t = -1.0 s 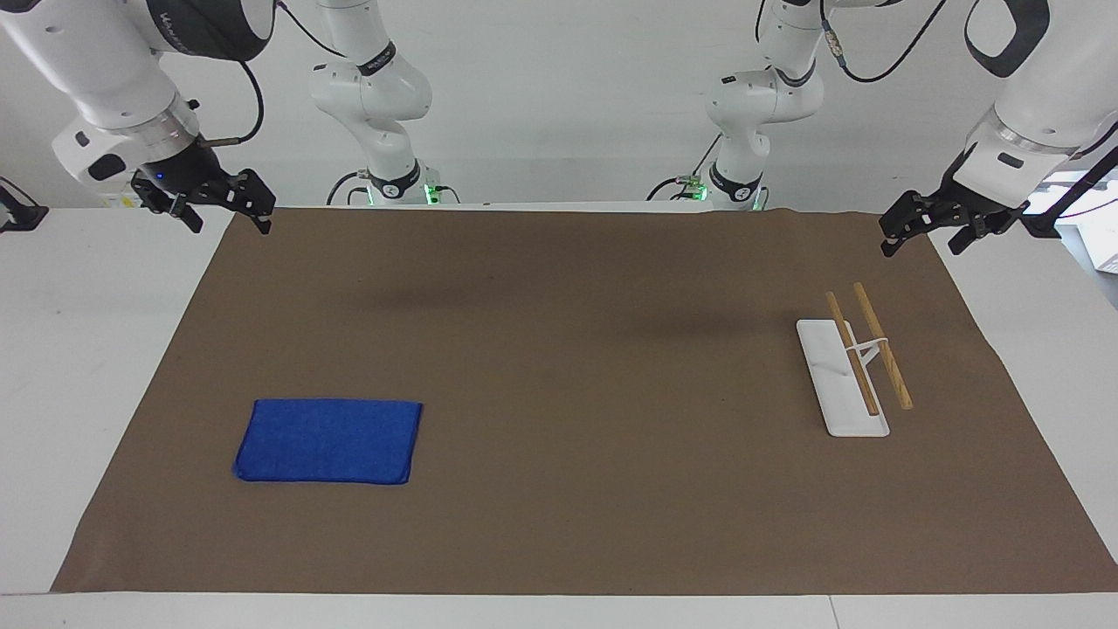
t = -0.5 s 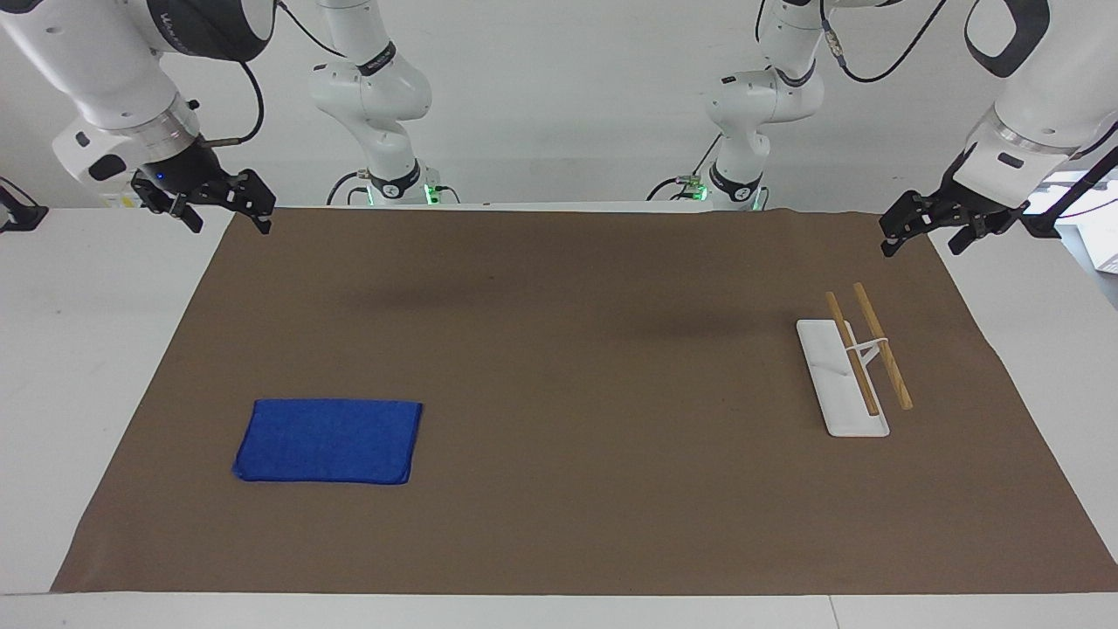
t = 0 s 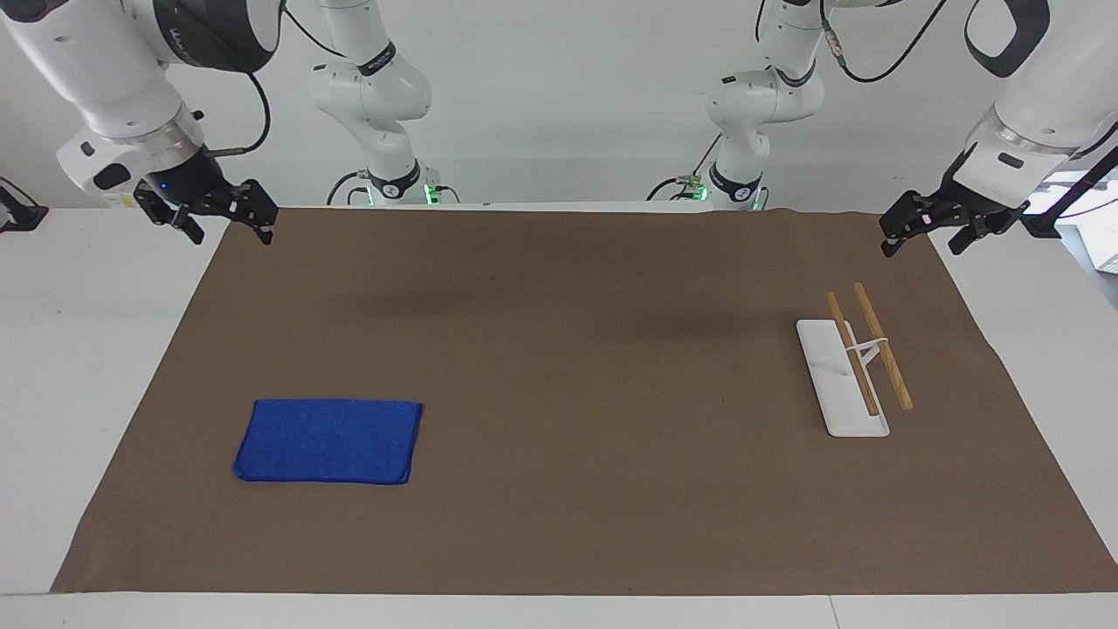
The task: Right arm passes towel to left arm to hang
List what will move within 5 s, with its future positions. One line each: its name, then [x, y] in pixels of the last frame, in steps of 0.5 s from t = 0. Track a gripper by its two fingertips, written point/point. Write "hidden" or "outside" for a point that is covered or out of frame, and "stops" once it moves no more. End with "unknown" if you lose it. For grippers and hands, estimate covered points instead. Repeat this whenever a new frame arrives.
blue towel: [330, 440] [330, 440] [330, 440] [330, 440] [329, 439] [346, 425] [447, 387] [598, 343] [674, 313] stops
robot's left gripper: [890, 251]/[953, 249] [890, 251]/[953, 249] [890, 251]/[953, 249] [890, 251]/[953, 249] [890, 251]/[953, 249] [890, 251]/[953, 249] [890, 251]/[953, 249] [864, 246]/[925, 242] [837, 280]/[876, 255] [763, 314]/[778, 279] [731, 315]/[739, 288]
robot's right gripper: [204, 241]/[268, 241] [276, 356]/[333, 354] [308, 401]/[354, 400] [322, 415]/[364, 413] [334, 419]/[360, 417] [346, 404]/[347, 404] [448, 358]/[450, 358] [604, 311]/[605, 312] [681, 283]/[683, 283] stops

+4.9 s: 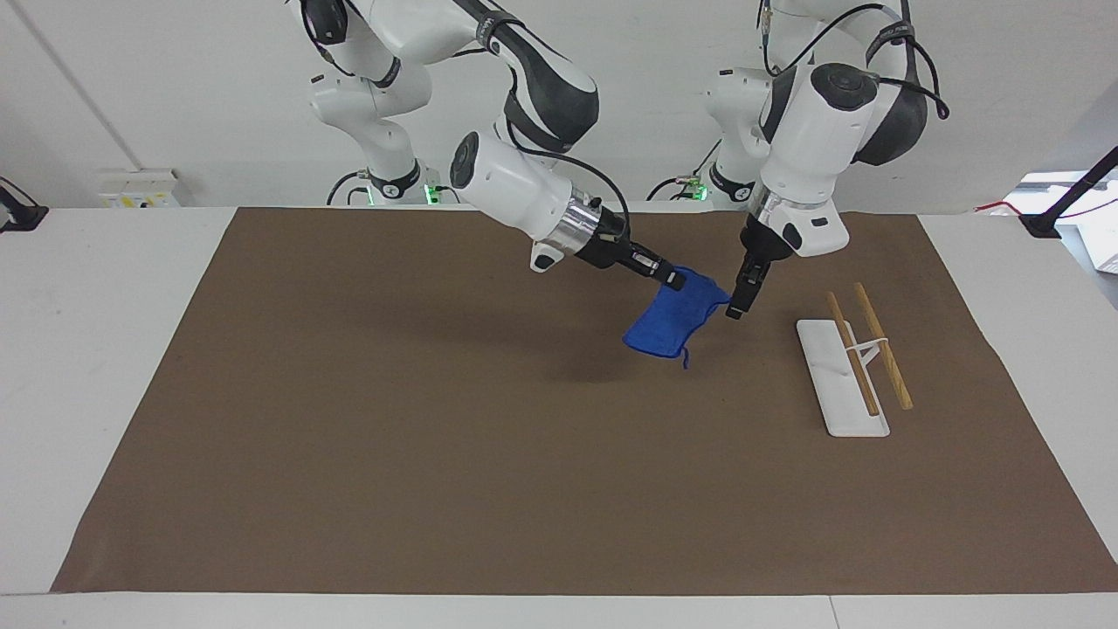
blue towel: [674, 313] [673, 313] [674, 310] [700, 323] [743, 338] [812, 346] [864, 352] [868, 351] [876, 349] [866, 356] [858, 360]
robot's left gripper: [735, 316]/[744, 287] [717, 308]/[723, 292] [719, 303]/[720, 302] [730, 298]/[730, 297] [783, 298]/[783, 297] [869, 307]/[869, 306] [940, 310]/[940, 309] [962, 319]/[962, 318] [978, 317]/[978, 316] [980, 325]/[976, 303] [963, 295]/[968, 258]
robot's right gripper: [683, 282]/[684, 283] [684, 282]/[685, 283] [689, 280]/[690, 280] [680, 279]/[694, 284] [550, 310]/[599, 311] [351, 330]/[410, 326] [235, 221]/[303, 228] [197, 215]/[267, 222] [199, 213]/[270, 220] [201, 197]/[270, 206] [203, 206]/[270, 214]

